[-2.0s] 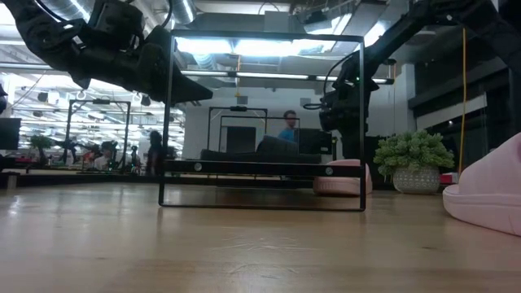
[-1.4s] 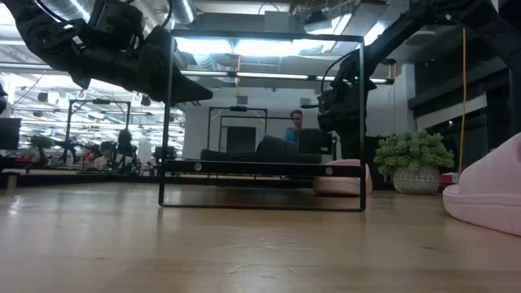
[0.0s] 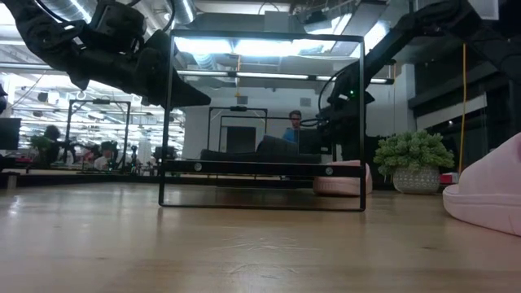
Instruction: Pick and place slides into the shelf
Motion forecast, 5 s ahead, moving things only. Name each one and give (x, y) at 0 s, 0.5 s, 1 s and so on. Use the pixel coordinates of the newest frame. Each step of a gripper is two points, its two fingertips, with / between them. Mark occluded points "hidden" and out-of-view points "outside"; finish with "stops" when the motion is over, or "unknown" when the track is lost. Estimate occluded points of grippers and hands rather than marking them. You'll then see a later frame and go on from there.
pink slide sandal: (343, 177) (345, 178) (348, 178) (353, 178) (357, 177) (359, 174) (348, 167) (341, 164) (352, 164) (370, 164) (375, 145)
robot's right gripper: (347, 166)/(351, 177) (350, 160)/(353, 171) (359, 162)/(359, 163) (368, 171)/(368, 171) (370, 170)/(370, 170) (358, 154)/(358, 155) (350, 140)/(350, 140) (346, 136)/(346, 136) (348, 137)/(348, 137) (367, 134)/(367, 134) (386, 107)/(386, 107)

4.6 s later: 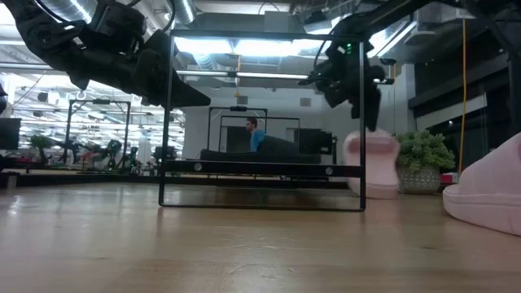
pink slide sandal: (372, 164) (375, 142) (368, 114) (357, 82) (328, 47) (307, 60) (297, 74) (290, 86) (285, 97) (277, 115) (276, 121)
robot's left gripper: (211, 103)/(211, 103) (211, 102)/(211, 102) (211, 102)/(211, 102) (211, 103)/(211, 103) (211, 103)/(211, 103) (210, 97)/(210, 97) (198, 75)/(198, 75) (196, 77)/(196, 77) stops
robot's right gripper: (374, 132)/(374, 132) (385, 101)/(385, 101) (383, 71)/(383, 71) (373, 47)/(373, 47) (352, 6)/(352, 6) (330, 24)/(330, 24) (325, 47)/(325, 47) (320, 56)/(320, 56) (323, 65)/(323, 66) (309, 79)/(309, 79) (301, 86)/(301, 86)

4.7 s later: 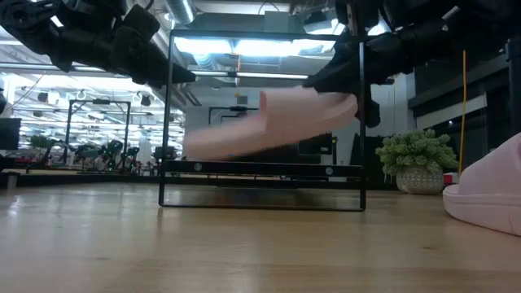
pink slide sandal: (273, 125) (278, 118) (282, 119) (280, 126) (276, 131) (273, 136) (272, 139) (272, 141) stops
robot's right gripper: (304, 89)/(304, 89) (303, 91)/(304, 91) (316, 98)/(316, 98) (315, 99)/(315, 99) (314, 100)/(314, 100) (303, 109)/(303, 109) (302, 114)/(302, 115) (302, 119)/(302, 119) (302, 120)/(302, 120) (304, 128)/(304, 128) (305, 127)/(305, 127)

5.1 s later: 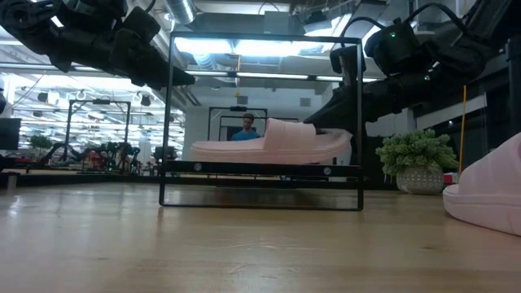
robot's right gripper: (305, 127)/(305, 127) (305, 127)/(305, 127) (304, 127)/(305, 128) (303, 125)/(305, 132) (302, 125)/(305, 134) (302, 124)/(305, 135) (303, 117)/(307, 137) (311, 118)/(314, 137) (321, 100)/(322, 118) (340, 78)/(338, 91) (349, 101)/(349, 103)

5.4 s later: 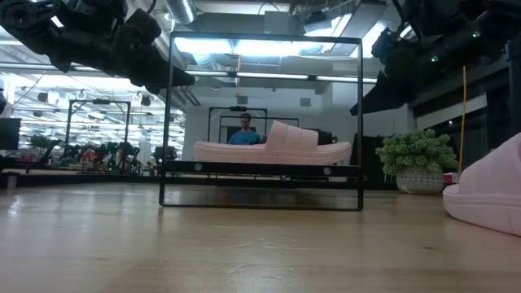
pink slide sandal: (274, 149) (272, 149) (267, 150) (263, 150) stops
robot's left gripper: (195, 82)/(195, 82) (187, 104)/(187, 104) (187, 105)/(187, 105) (187, 105)/(187, 105) (187, 105)/(187, 105) (187, 104)/(187, 104) (188, 90)/(188, 90) (217, 87)/(217, 87) (247, 117)/(247, 117) (254, 119)/(254, 119) (254, 119)/(254, 119)
robot's right gripper: (351, 115)/(351, 115) (360, 139)/(360, 139) (345, 157)/(345, 157) (335, 146)/(335, 146) (323, 112)/(323, 112) (330, 124)/(330, 124) (330, 115)/(330, 115) (328, 73)/(328, 73) (332, 60)/(332, 60) (333, 65)/(333, 65) (334, 66)/(334, 66)

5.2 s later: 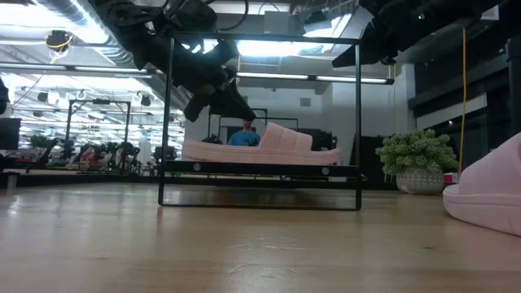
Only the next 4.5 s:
robot's left gripper: (254, 119)/(254, 119) (254, 119)/(254, 119) (253, 119)/(253, 120) (257, 115)/(254, 119) (260, 131)/(256, 135) (264, 131)/(261, 136) (270, 127)/(267, 132) (269, 135)/(266, 140) (269, 135)/(268, 137) (265, 138)/(265, 138)

